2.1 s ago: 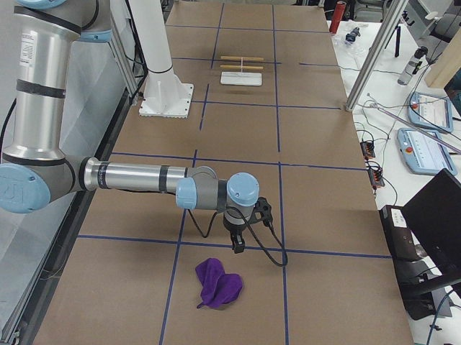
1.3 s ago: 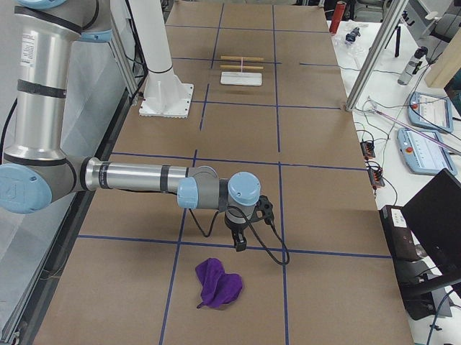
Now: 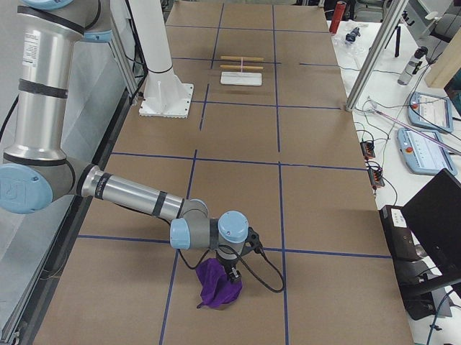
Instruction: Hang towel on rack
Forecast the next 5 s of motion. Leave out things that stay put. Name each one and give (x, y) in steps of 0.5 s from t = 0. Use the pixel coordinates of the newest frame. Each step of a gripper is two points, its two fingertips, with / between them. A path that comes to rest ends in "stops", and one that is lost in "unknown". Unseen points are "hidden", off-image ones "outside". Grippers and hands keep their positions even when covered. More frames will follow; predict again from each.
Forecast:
purple towel: (218, 285) (218, 285) (219, 280) (220, 271) (225, 243) (238, 182) (251, 121) (253, 92) (249, 84) (247, 83) (245, 82)
robot's left gripper: outside outside outside outside outside outside outside (272, 9)/(278, 7) (260, 23)/(268, 21) (254, 33)/(266, 32) (248, 45)/(261, 45)
robot's right gripper: (221, 259)/(231, 278) (216, 264)/(223, 281) (219, 270)/(220, 272) (228, 252)/(228, 252) (241, 200)/(241, 201) (261, 126)/(261, 127) (267, 71)/(267, 71) (259, 54)/(259, 54) (254, 47)/(254, 48) (251, 46)/(251, 46) (250, 44)/(250, 45)

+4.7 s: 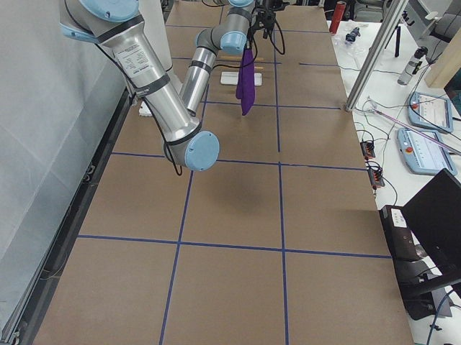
purple towel: (246, 83) (245, 81) (245, 81) (246, 82) (247, 83) (248, 82) (250, 74) (251, 66) (252, 63) hidden hidden
robot's left gripper: (251, 39)/(264, 39) (247, 49)/(259, 49) (246, 54)/(255, 54) (249, 55)/(250, 55) (249, 55)/(249, 55) (247, 54)/(248, 54) (244, 45)/(244, 45) (252, 38)/(252, 38) (257, 33)/(257, 33) (258, 34)/(258, 34) (260, 35)/(263, 36)
robot's right gripper: (250, 45)/(250, 45) (250, 44)/(250, 44) (250, 44)/(250, 44) (250, 44)/(250, 44) (252, 42)/(252, 48) (251, 37)/(251, 57) (254, 57)/(252, 78) (259, 78)/(255, 98) (260, 84)/(255, 104) (261, 84)/(256, 104) (262, 88)/(257, 108)

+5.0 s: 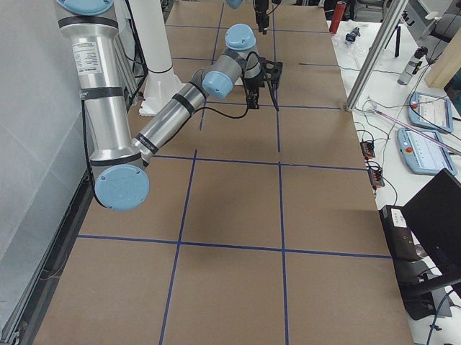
robot's left gripper: (260, 35)/(263, 36) (261, 27)/(263, 31) (271, 8)/(268, 14) outside outside outside outside outside outside stops
robot's right gripper: (262, 88)/(257, 108) (266, 124)/(264, 144) (264, 175)/(266, 196) (254, 214)/(260, 238) (248, 232)/(252, 259) (241, 235)/(244, 262) (239, 236)/(240, 264) (238, 236)/(240, 264) stops

